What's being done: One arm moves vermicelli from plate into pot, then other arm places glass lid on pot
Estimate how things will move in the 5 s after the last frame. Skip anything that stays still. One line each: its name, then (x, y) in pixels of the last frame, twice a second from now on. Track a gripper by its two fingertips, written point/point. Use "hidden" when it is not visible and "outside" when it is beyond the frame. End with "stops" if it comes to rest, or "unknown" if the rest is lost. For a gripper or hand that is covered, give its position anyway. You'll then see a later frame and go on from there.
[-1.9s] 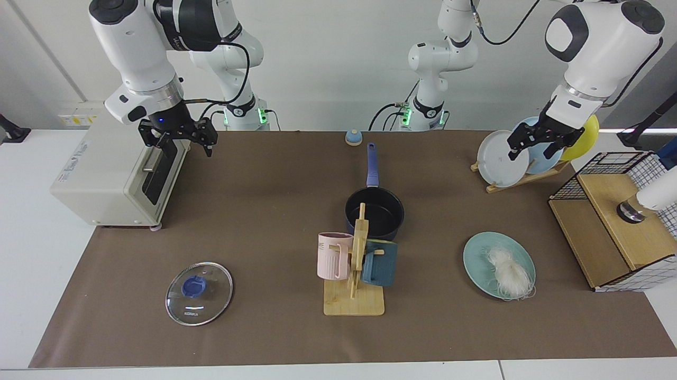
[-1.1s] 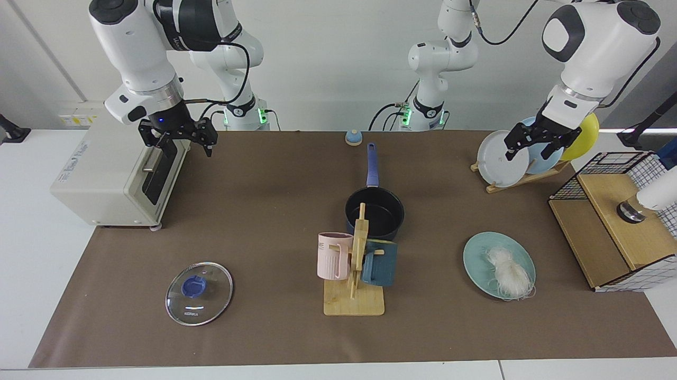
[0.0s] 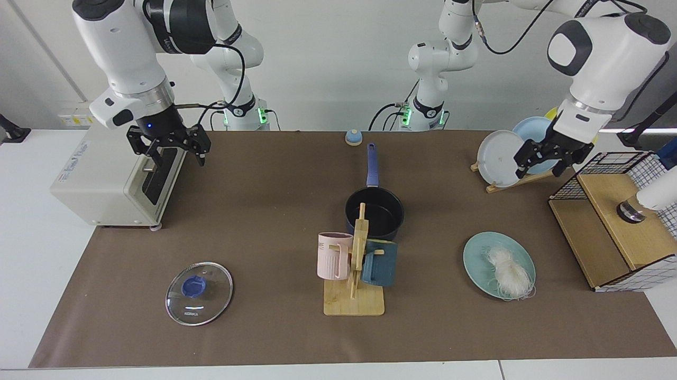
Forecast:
white vermicelli bundle: (510, 273) (510, 273) (510, 273) (510, 274) (508, 274) (484, 237) (412, 211) (383, 214) (378, 220) stops
glass lid with blue knob: (199, 293) (199, 293) (199, 293) (199, 293) (199, 293) (200, 293) (202, 293) (194, 293) (176, 267) (156, 222) (173, 194)
robot's left gripper: (520, 174)/(553, 173) (526, 243)/(558, 239) (509, 270)/(537, 263) (499, 278)/(525, 270) (495, 275)/(510, 271) (496, 243)/(509, 240) (399, 204)/(414, 203) (371, 206)/(383, 206) (367, 217)/(379, 217) (365, 220)/(381, 220) (397, 204)/(428, 201)
robot's right gripper: (163, 164)/(201, 163) (162, 238)/(200, 237) (177, 285)/(212, 285) (174, 291)/(208, 291) (176, 290)/(209, 290) (178, 290)/(211, 289) (186, 291)/(209, 290) (179, 290)/(203, 289) (160, 268)/(185, 268) (137, 216)/(163, 214) (149, 188)/(175, 186)

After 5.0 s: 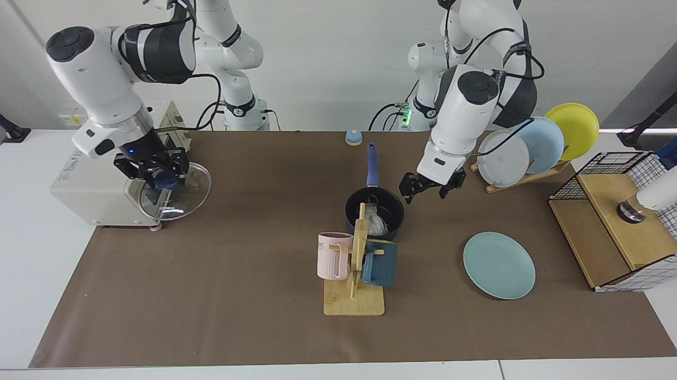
glass lid with blue knob: (175, 191) (256, 184) (321, 202) (365, 214) (371, 215) stops
robot's left gripper: (405, 202)/(436, 198) (474, 176)/(508, 172) (512, 159)/(545, 156) stops
robot's right gripper: (153, 186)/(178, 184) (238, 175)/(263, 175) (321, 191)/(345, 192) (353, 210)/(376, 211) (362, 209)/(384, 209) (366, 206)/(388, 206) (366, 206)/(388, 206) (366, 207)/(387, 207) (362, 205)/(393, 205) (362, 206)/(393, 206) (376, 216)/(387, 215)

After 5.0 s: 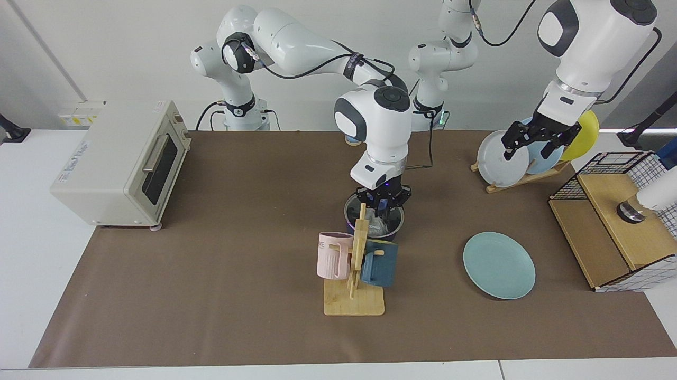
robot's right gripper: (376, 216)/(387, 215) (380, 235)/(380, 235) (378, 238)/(378, 238) (377, 238)/(378, 238) (379, 220)/(380, 220) (360, 185)/(360, 185) (275, 181)/(276, 181) (230, 182)/(230, 182) (196, 175)/(204, 175) (172, 162)/(207, 163) (157, 152)/(193, 154)

